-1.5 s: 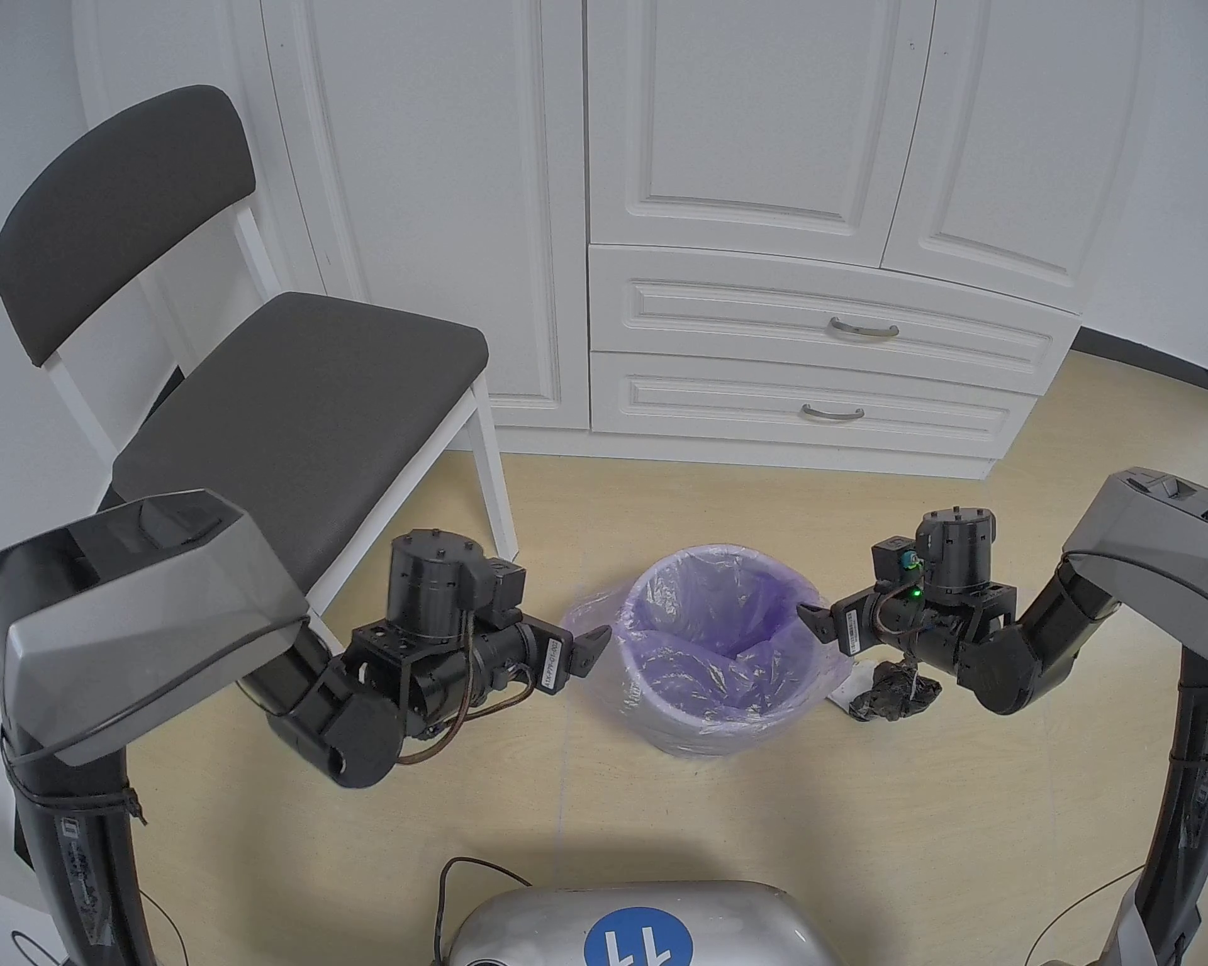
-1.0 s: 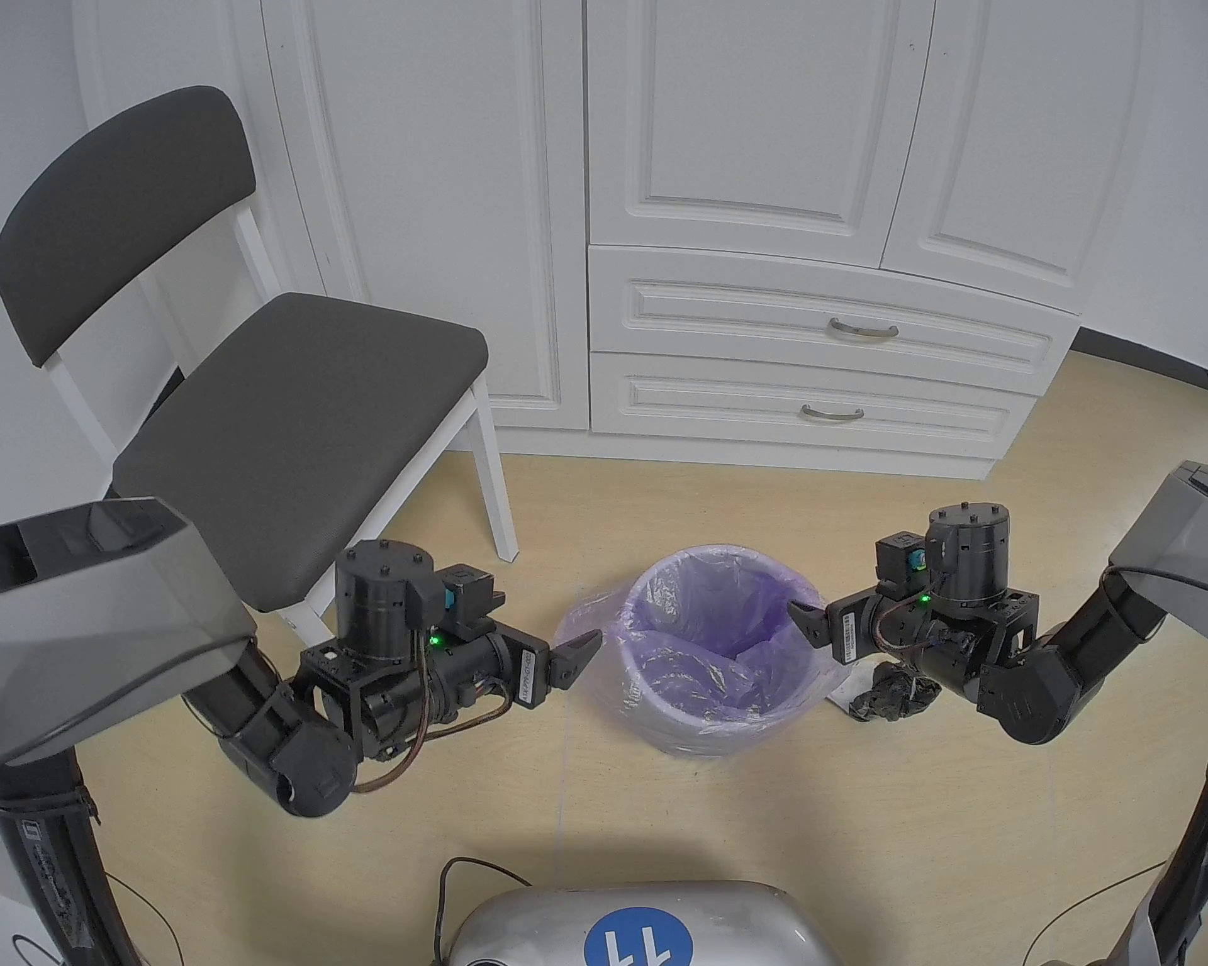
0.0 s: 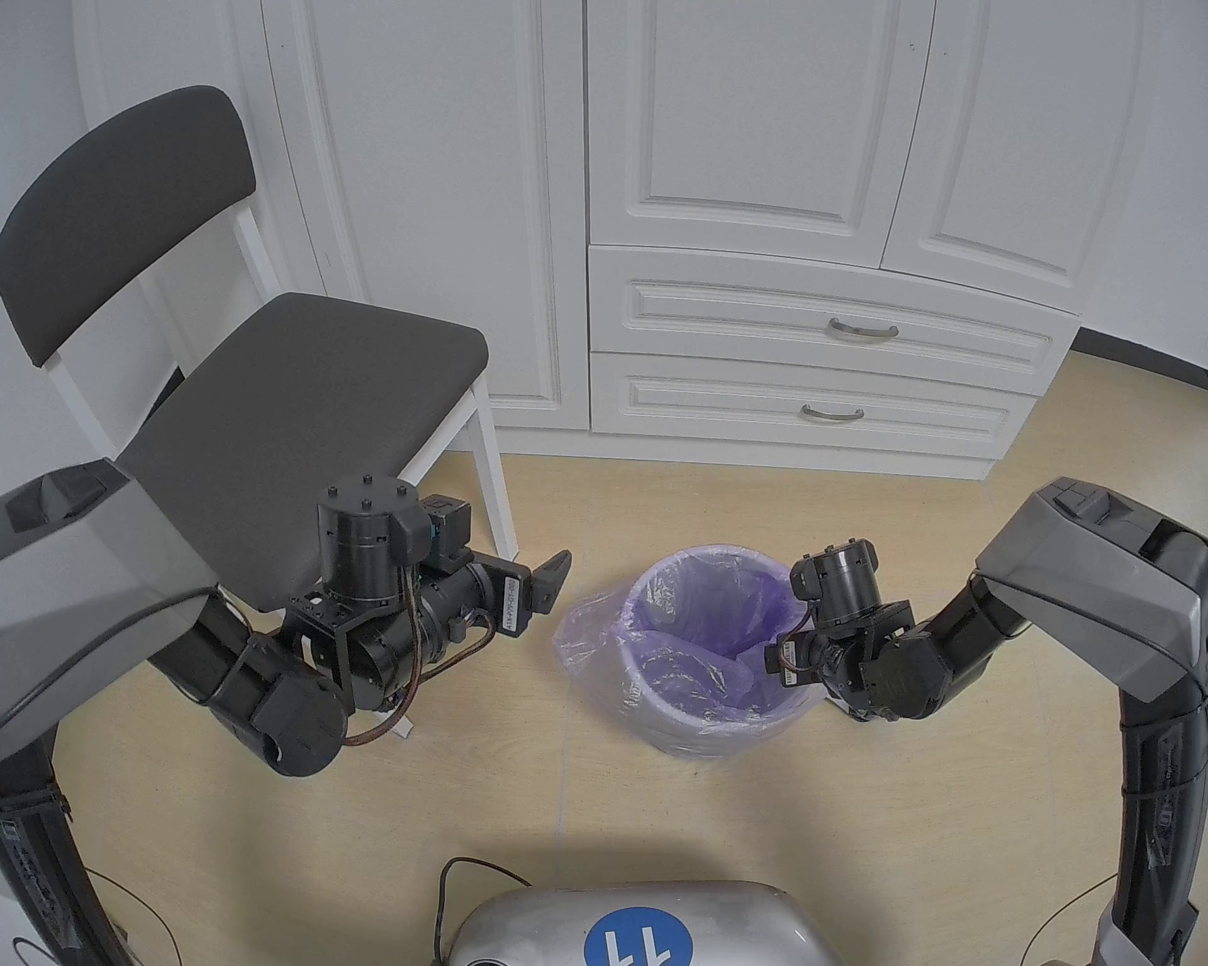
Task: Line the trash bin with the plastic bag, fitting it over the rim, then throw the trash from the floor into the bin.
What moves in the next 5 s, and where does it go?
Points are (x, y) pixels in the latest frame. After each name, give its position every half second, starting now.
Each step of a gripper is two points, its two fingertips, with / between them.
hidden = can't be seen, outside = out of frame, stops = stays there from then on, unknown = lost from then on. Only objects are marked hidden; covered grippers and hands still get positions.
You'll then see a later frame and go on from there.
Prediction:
robot's left gripper: (461, 527)/(562, 554) (458, 549)/(557, 580) (459, 553)/(557, 585) (461, 553)/(558, 584) (462, 553)/(559, 584) (467, 552)/(564, 582) (467, 553)/(565, 583) (462, 537)/(563, 566) (455, 514)/(559, 542) (447, 505)/(552, 532) (445, 506)/(550, 533)
robot's right gripper: (778, 647)/(861, 633) (811, 663)/(892, 649) (814, 647)/(897, 638) (843, 674)/(919, 663) (813, 660)/(883, 671) (817, 662)/(884, 679) (866, 662)/(940, 666) (821, 566)/(904, 572) (704, 543)/(781, 581) (673, 575)/(738, 620) (639, 638)/(710, 680)

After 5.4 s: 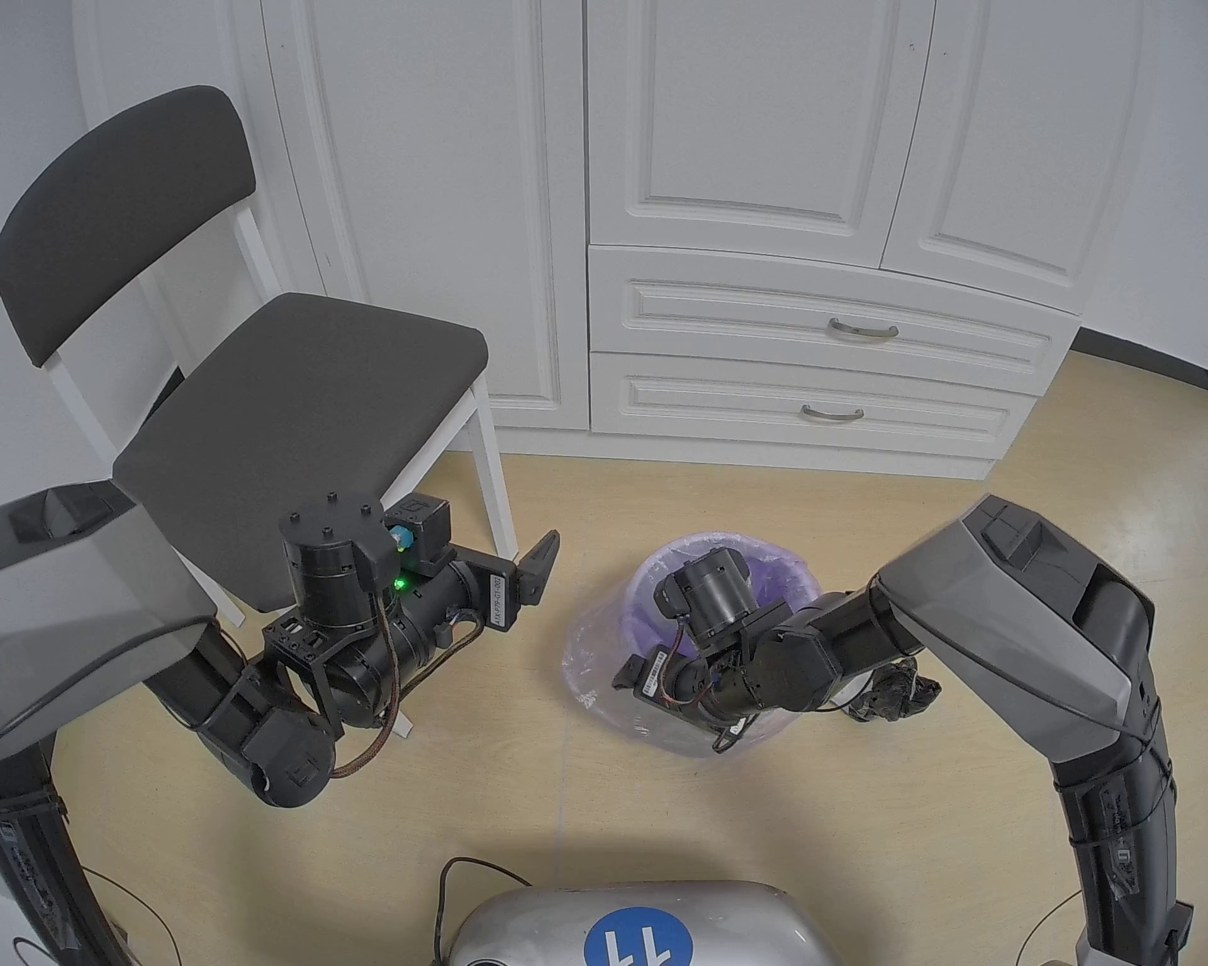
purple plastic bag: (704, 643) (706, 651) (712, 647) (736, 625) (739, 631) (741, 632) (743, 632) (747, 629) stops
round trash bin: (719, 640) (719, 640) (719, 640) (746, 619) stops
robot's left gripper: (444, 506)/(550, 534) (447, 507)/(552, 535) (450, 512)/(555, 540) (452, 517)/(555, 546) (454, 523)/(557, 552) (465, 532)/(568, 564) stops
robot's right gripper: (623, 684)/(702, 721) (623, 716)/(708, 743) (680, 710)/(764, 723) (741, 696)/(821, 704) (730, 706)/(816, 710) (751, 683)/(848, 679) (796, 603)/(879, 611) (806, 619)/(882, 628) (857, 597)/(930, 606) (872, 605)/(944, 612) (862, 640)/(929, 645)

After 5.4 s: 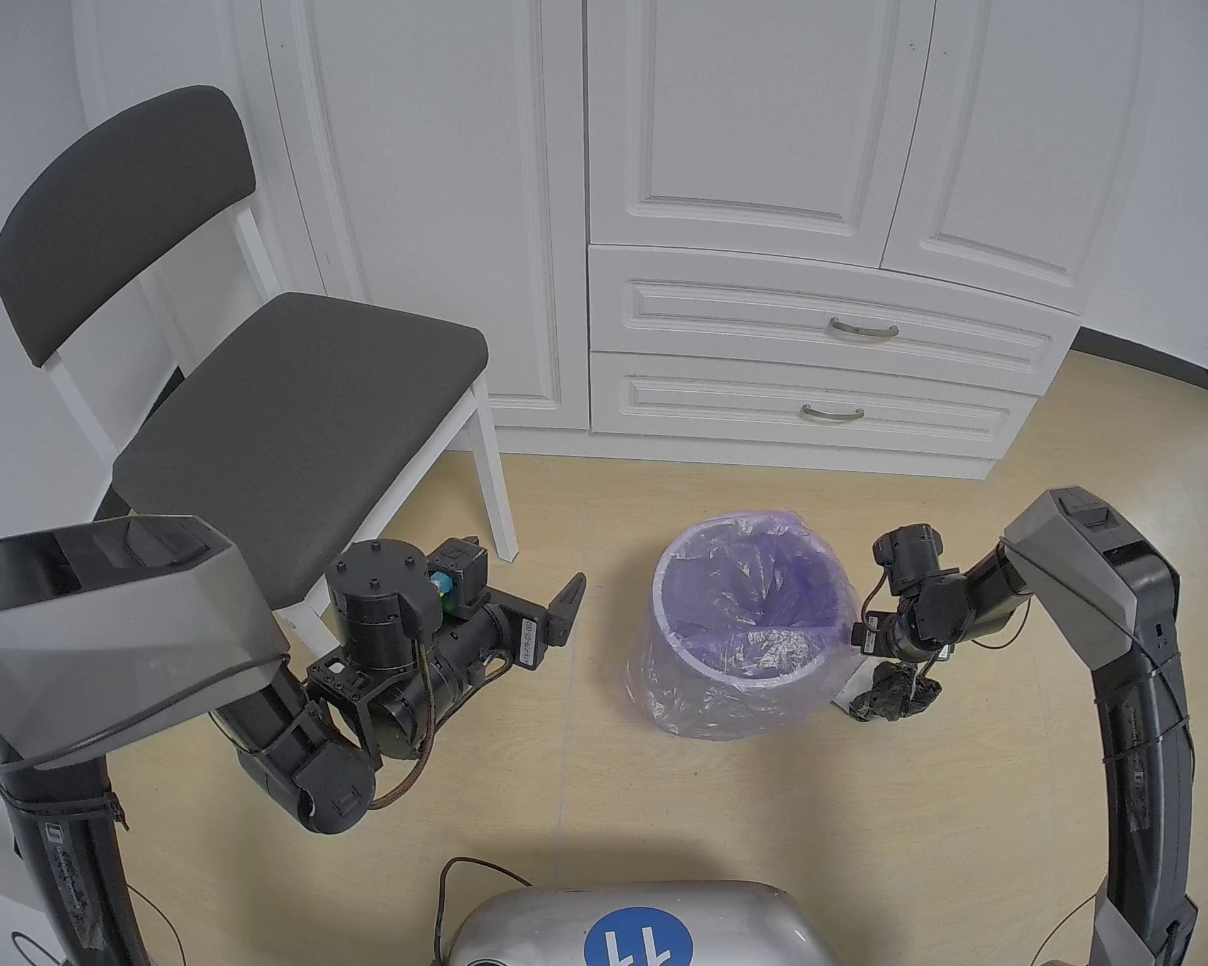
robot's left gripper: (475, 543)/(576, 577) (547, 575)/(646, 621) (472, 513)/(586, 540) (276, 470)/(387, 472) (235, 465)/(344, 461) (229, 484)/(337, 483) (228, 488)/(336, 486) (225, 486)/(332, 483) (210, 477)/(316, 471) (187, 484)/(290, 477) (182, 498)/(284, 493)
robot's right gripper: (864, 641)/(932, 646) (865, 583)/(941, 589) (752, 572)/(835, 569) (703, 611)/(780, 613) (739, 657)/(744, 657) (729, 686)/(733, 685) (730, 715)/(735, 714) (749, 726)/(753, 725) (723, 741)/(805, 719) (806, 665)/(885, 641) (878, 603)/(945, 600)

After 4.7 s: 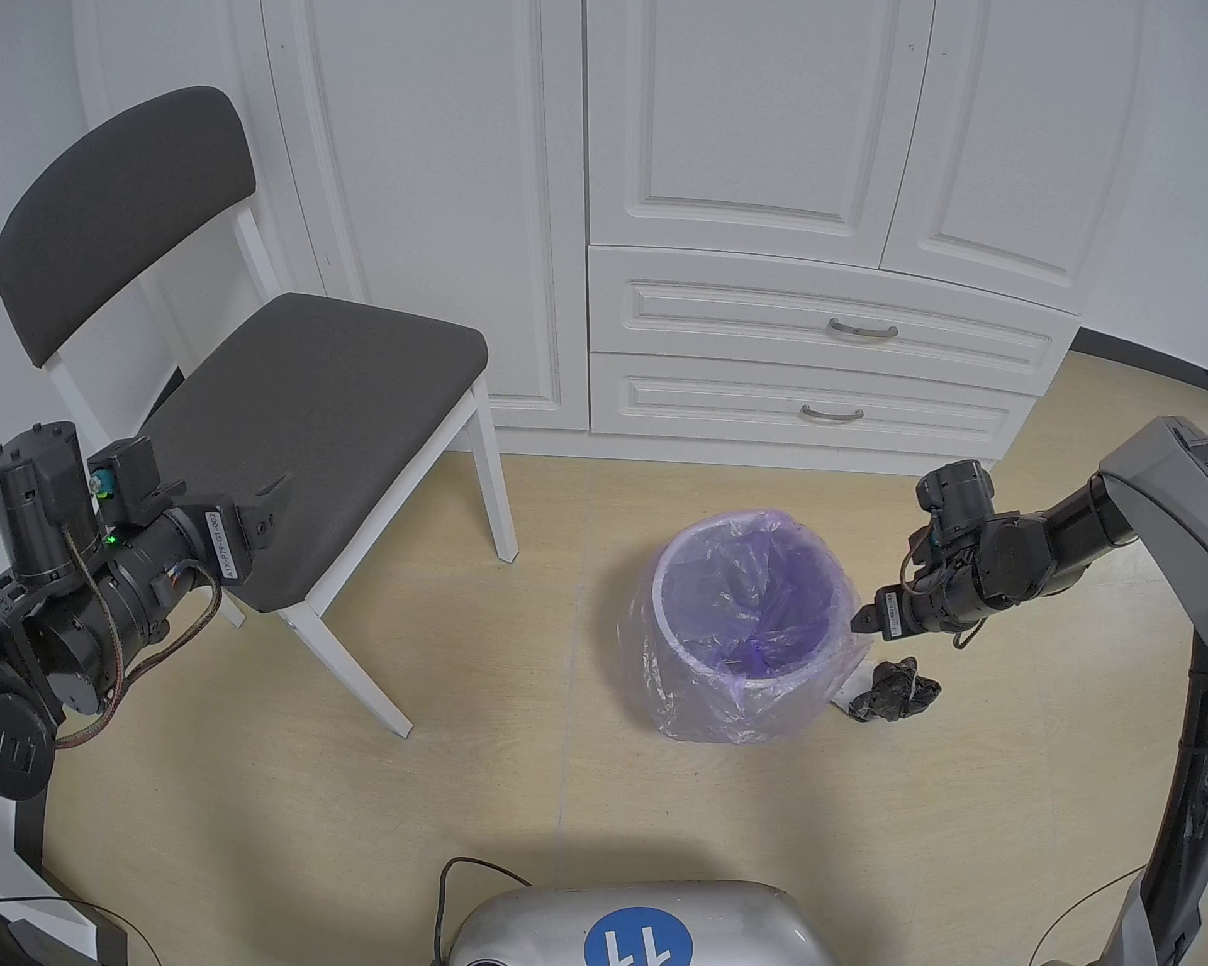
robot's left gripper: (182, 486)/(284, 479) (188, 500)/(291, 497) (210, 508)/(315, 509) (344, 521)/(458, 536) (531, 526)/(635, 552) (598, 615)/(681, 645) (591, 634)/(671, 660) (558, 628)/(630, 651) (543, 603)/(614, 616) (557, 568)/(635, 575) (540, 562)/(624, 571)
robot's right gripper: (856, 629)/(929, 614) (866, 606)/(931, 609) (831, 651)/(895, 656) (831, 672)/(895, 674) (870, 645)/(935, 649) (894, 619)/(957, 625) (901, 627)/(960, 637) (899, 639)/(958, 649) (876, 593)/(929, 620) (830, 608)/(885, 629) (826, 643)/(883, 654)

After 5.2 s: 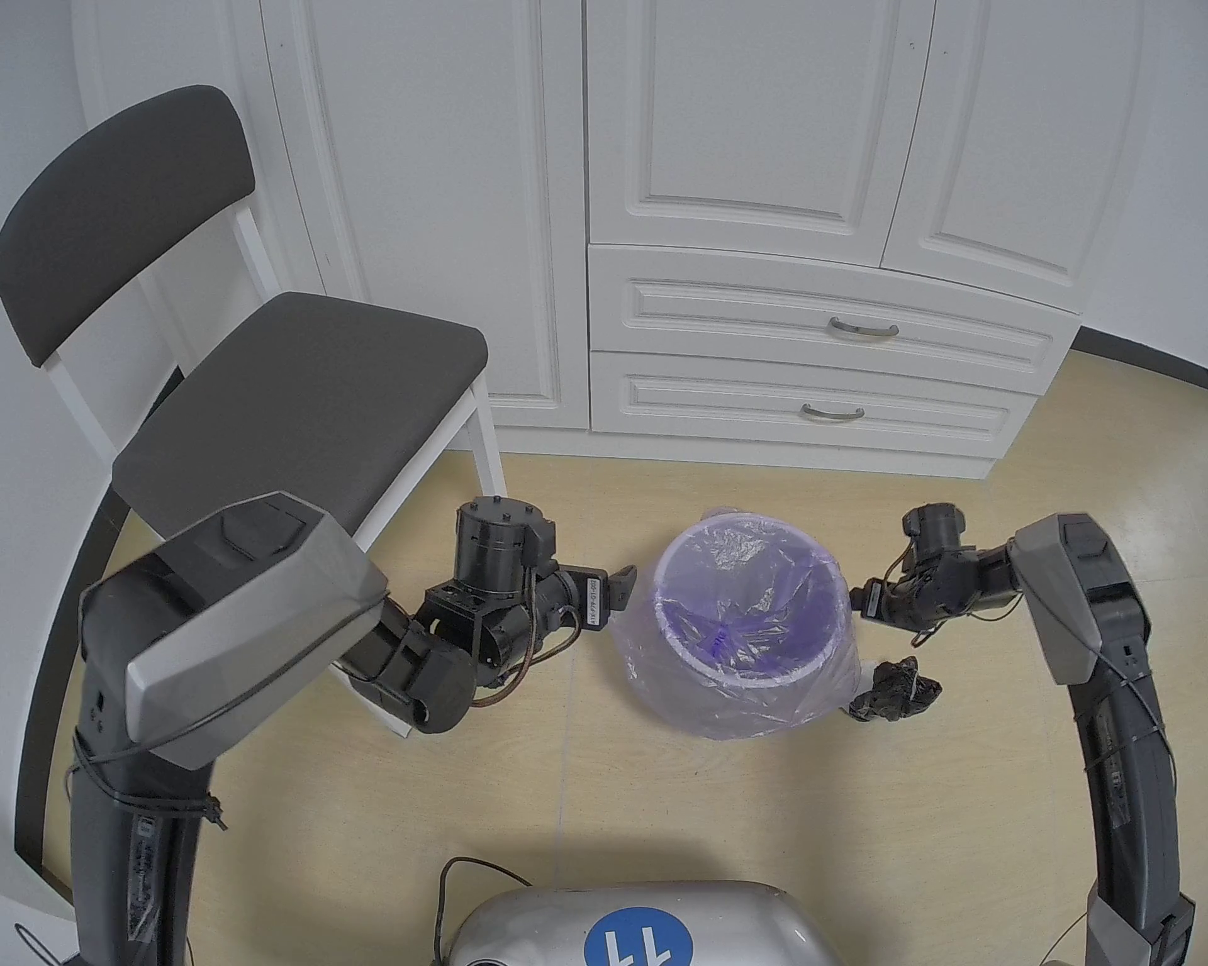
crumpled black and white trash: (881, 690) (881, 690) (881, 690) (881, 690) (881, 690) (881, 691) (881, 692) (885, 690) (932, 659) (1016, 569) (1015, 465)
robot's left gripper: (541, 559)/(630, 569) (503, 591)/(605, 610) (404, 620)/(515, 634) (328, 596)/(436, 599) (298, 599)/(403, 599) (297, 598)/(402, 599) (297, 600)/(402, 601) (298, 606)/(403, 608) (295, 602)/(401, 605) (283, 587)/(390, 589) (258, 559)/(364, 566)
robot's right gripper: (845, 608)/(902, 624) (915, 574)/(979, 590) (928, 621)/(991, 634) (895, 660)/(955, 665) (877, 698)/(936, 695) (867, 689)/(924, 683) (866, 690)/(923, 683) (870, 689)/(922, 682) (940, 658)/(944, 658) (1046, 563)/(1050, 562) (1053, 487)/(1058, 485)

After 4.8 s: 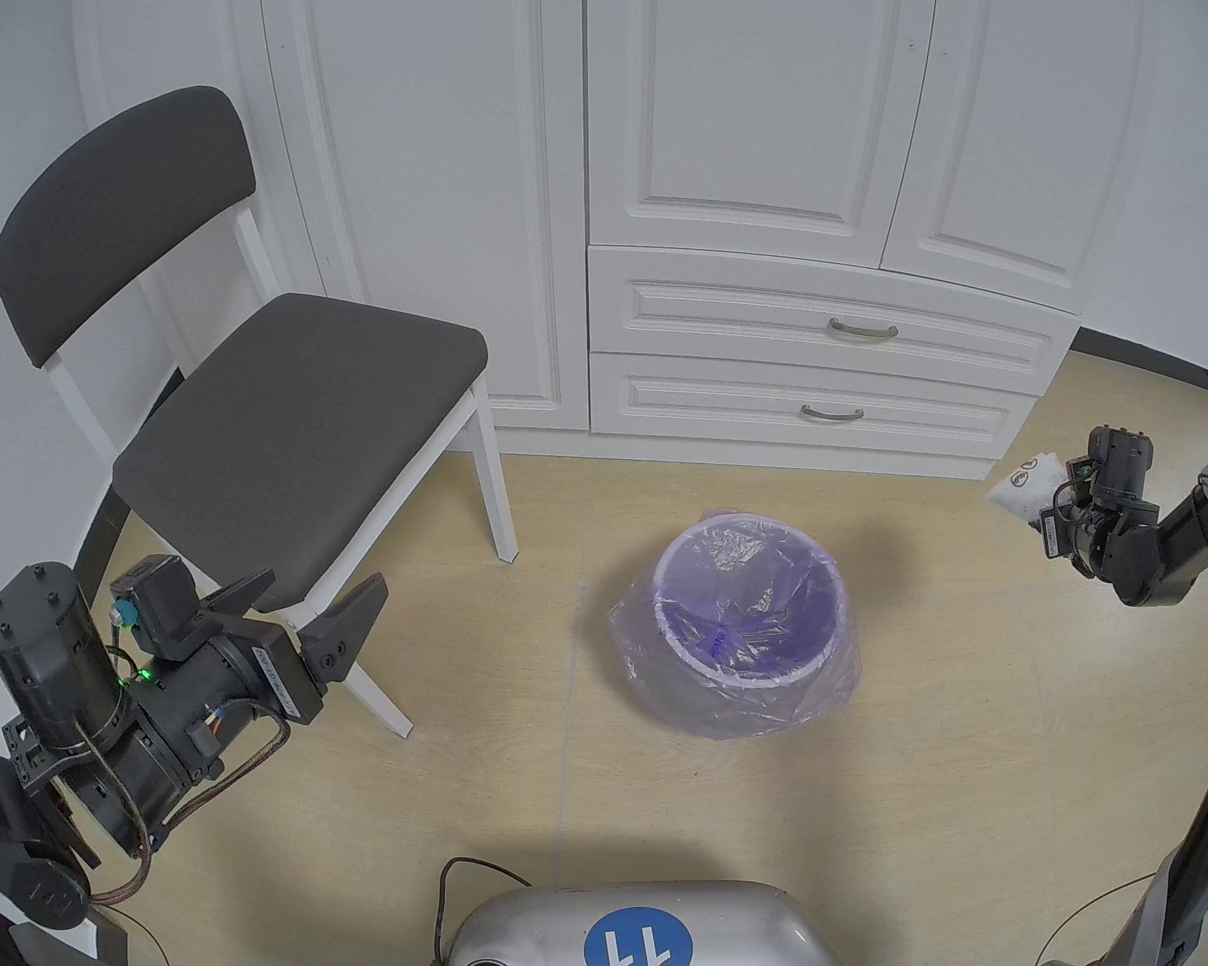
crumpled black and white trash: (1050, 496) (963, 419) (853, 434) (793, 553) (763, 576) (757, 609) (765, 635) (772, 653) (759, 641) (746, 628) (751, 634)
robot's left gripper: (270, 573)/(377, 579) (237, 536)/(345, 553) (233, 527)/(343, 552) (242, 529)/(353, 559) (250, 542)/(361, 574) (257, 546)/(370, 578) (262, 548)/(375, 581) (264, 550)/(378, 584) (278, 562)/(394, 598) stops
robot's right gripper: (1071, 510)/(1076, 509) (999, 443)/(1005, 441) (900, 465)/(907, 462) (835, 557)/(841, 555) (775, 565)/(781, 565) (775, 602)/(780, 603) (789, 645)/(794, 645) (794, 652)/(799, 652) (784, 624)/(788, 624) (761, 626)/(767, 626) (731, 606)/(793, 609)

